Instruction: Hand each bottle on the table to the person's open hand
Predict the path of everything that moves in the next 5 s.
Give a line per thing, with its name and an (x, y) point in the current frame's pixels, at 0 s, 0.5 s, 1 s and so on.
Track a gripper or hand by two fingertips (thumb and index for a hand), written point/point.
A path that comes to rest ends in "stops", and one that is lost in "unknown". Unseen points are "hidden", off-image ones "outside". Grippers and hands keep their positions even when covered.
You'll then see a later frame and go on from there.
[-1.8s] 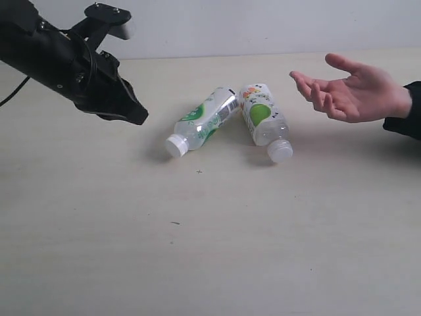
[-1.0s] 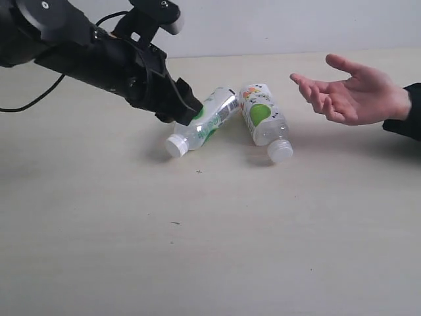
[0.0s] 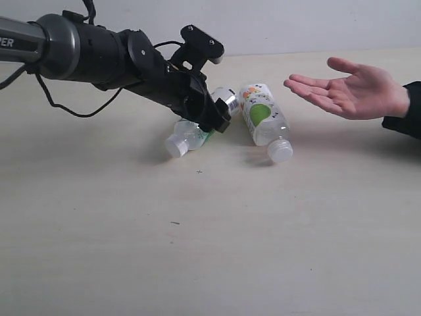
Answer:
clear bottle with green and white label: (203, 121) (206, 123) (210, 120) (226, 91) (287, 54) (315, 76) (336, 91) (343, 107) (345, 113) (355, 108) hidden
person's hand: (329, 62)/(290, 77) (329, 62)/(290, 78) (329, 61)/(290, 78) (330, 60)/(292, 78) (330, 66)/(294, 89) (334, 72)/(297, 103) (343, 82)/(305, 117) (356, 82)/(312, 119) (353, 59)/(303, 100) (360, 47)/(312, 99) outside
robot's left gripper: (180, 95)/(207, 115) (181, 109)/(207, 130) (183, 115)/(204, 132) (181, 74)/(206, 91) (232, 35)/(270, 33) (278, 69)/(316, 49) (291, 93)/(326, 69) (303, 104)/(338, 82) (304, 107)/(343, 84) (303, 102)/(343, 77) (305, 76)/(351, 54)

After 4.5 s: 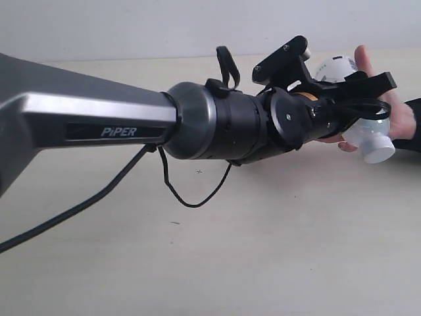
person's hand: (360, 47)/(312, 99) outside outside outside outside outside outside outside (351, 36)/(302, 63) (339, 55)/(293, 87) (330, 71)/(285, 109)
robot's left gripper: (303, 102)/(343, 77) (305, 76)/(351, 54) (288, 38)/(323, 26) (272, 38)/(273, 38) (208, 26)/(208, 26) (183, 17)/(184, 17) (190, 18)/(191, 19) (189, 21)/(190, 21) (189, 21)/(190, 21) (196, 35)/(197, 35) (195, 2)/(212, 8)

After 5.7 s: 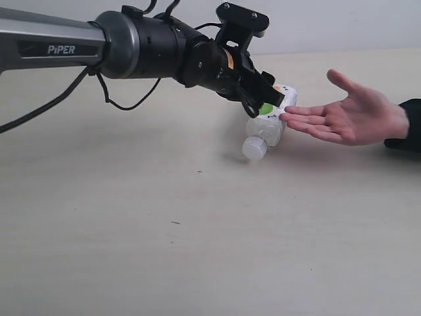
clear bottle with colourful fruit label: (271, 119) (271, 119) (271, 118) (271, 118) (272, 118) (277, 98) (297, 82) (305, 74) (310, 76) (345, 75) (349, 96)
person's hand: (330, 72)/(285, 109) (330, 77)/(287, 111) (329, 82)/(291, 115) (327, 86)/(296, 122) (327, 87)/(295, 124) (327, 88)/(297, 124) (327, 88)/(296, 119) (329, 83)/(292, 113) (329, 86)/(298, 113) (333, 89)/(299, 118) (336, 90)/(293, 115)
robot's left gripper: (214, 74)/(245, 86) (220, 81)/(256, 92) (224, 93)/(259, 103) (232, 93)/(266, 105) (231, 109)/(263, 124) (236, 97)/(262, 111) (244, 56)/(270, 75) (258, 64)/(270, 96) (258, 69)/(293, 67) (302, 80)/(327, 52) (304, 105)/(318, 73)

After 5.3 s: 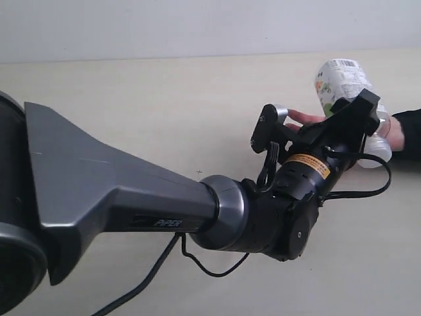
clear bottle with colourful fruit label: (353, 110) (335, 127) (332, 132) (334, 132) hidden hidden hidden hidden hidden hidden hidden
person's hand: (339, 91)/(288, 113) (335, 84)/(288, 117) (336, 79)/(289, 118) (336, 78)/(290, 114) outside outside outside outside outside outside outside
robot's left gripper: (325, 114)/(342, 82) (309, 133)/(326, 102) (308, 136)/(325, 105) (304, 139)/(326, 99) (300, 132)/(326, 92) (267, 114)/(299, 78) (251, 23)/(256, 20) (163, 27)/(163, 27) (55, 77)/(55, 77) (21, 99)/(22, 99) (18, 162)/(19, 162)

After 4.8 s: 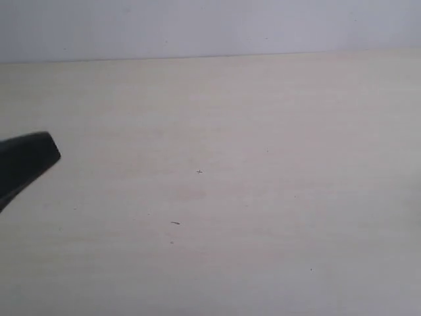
robot's left gripper: (39, 131)/(39, 131) outside outside outside outside stops

